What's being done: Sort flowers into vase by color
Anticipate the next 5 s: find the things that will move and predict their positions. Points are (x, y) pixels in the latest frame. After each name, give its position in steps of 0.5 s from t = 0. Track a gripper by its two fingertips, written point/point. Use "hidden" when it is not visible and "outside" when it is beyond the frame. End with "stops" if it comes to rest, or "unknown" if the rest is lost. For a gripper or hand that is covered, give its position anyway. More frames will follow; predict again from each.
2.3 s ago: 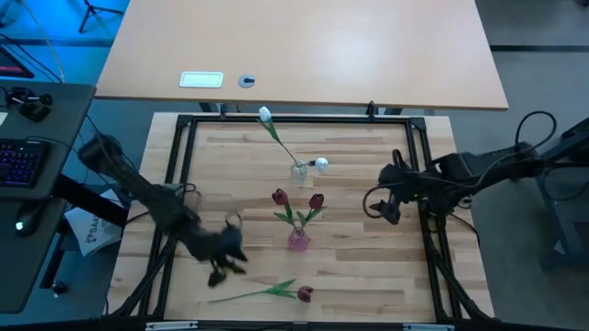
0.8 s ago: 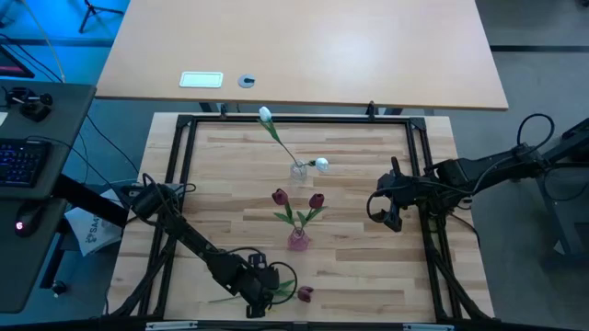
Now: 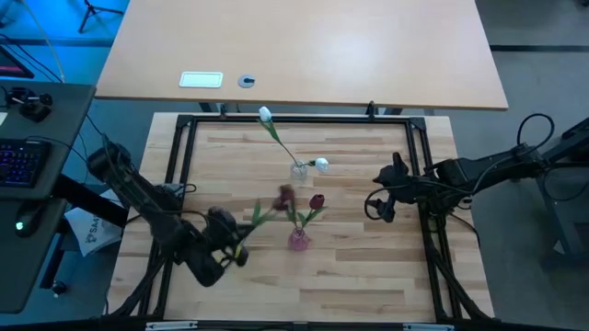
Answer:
dark red tulip: (260, 219) (260, 206) (263, 192) (282, 194) (297, 203) (302, 209) stops
dark red tulip: (290, 212) (298, 211) (301, 211) (302, 211) (302, 212) (303, 213) stops
robot's left gripper: (253, 227)/(253, 227) (257, 244)/(257, 244) (281, 194)/(281, 194) (289, 197)/(289, 197) (298, 200)/(298, 200) (301, 206)/(301, 207) (281, 204)/(281, 218) (250, 163)/(253, 176) (250, 172)/(250, 172) (241, 174)/(241, 174) (240, 174)/(240, 174)
robot's right gripper: (366, 202)/(373, 182) (365, 198)/(374, 180) (362, 195)/(372, 177) (361, 192)/(372, 175) (361, 191)/(373, 175) (361, 191)/(373, 175) (361, 192)/(373, 176) (358, 192)/(369, 177) (362, 184)/(363, 181) (378, 187)/(378, 187) (385, 200)/(385, 200)

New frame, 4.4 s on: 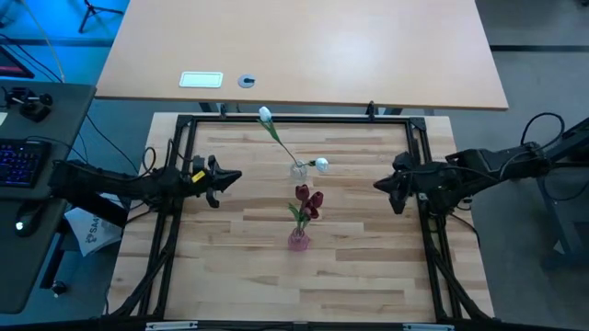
robot's left gripper: (242, 173)/(242, 173) (240, 174)/(240, 174) (240, 174)/(240, 174) (240, 174)/(240, 174) (240, 174)/(240, 174) (240, 174)/(240, 174) (240, 174)/(240, 174) (240, 174)/(240, 174) (231, 170)/(231, 170) (220, 164)/(220, 164) (223, 169)/(223, 169)
robot's right gripper: (373, 185)/(373, 185) (387, 195)/(387, 195) (371, 198)/(371, 198) (372, 186)/(372, 186) (376, 188)/(376, 188) (373, 193)/(373, 193) stops

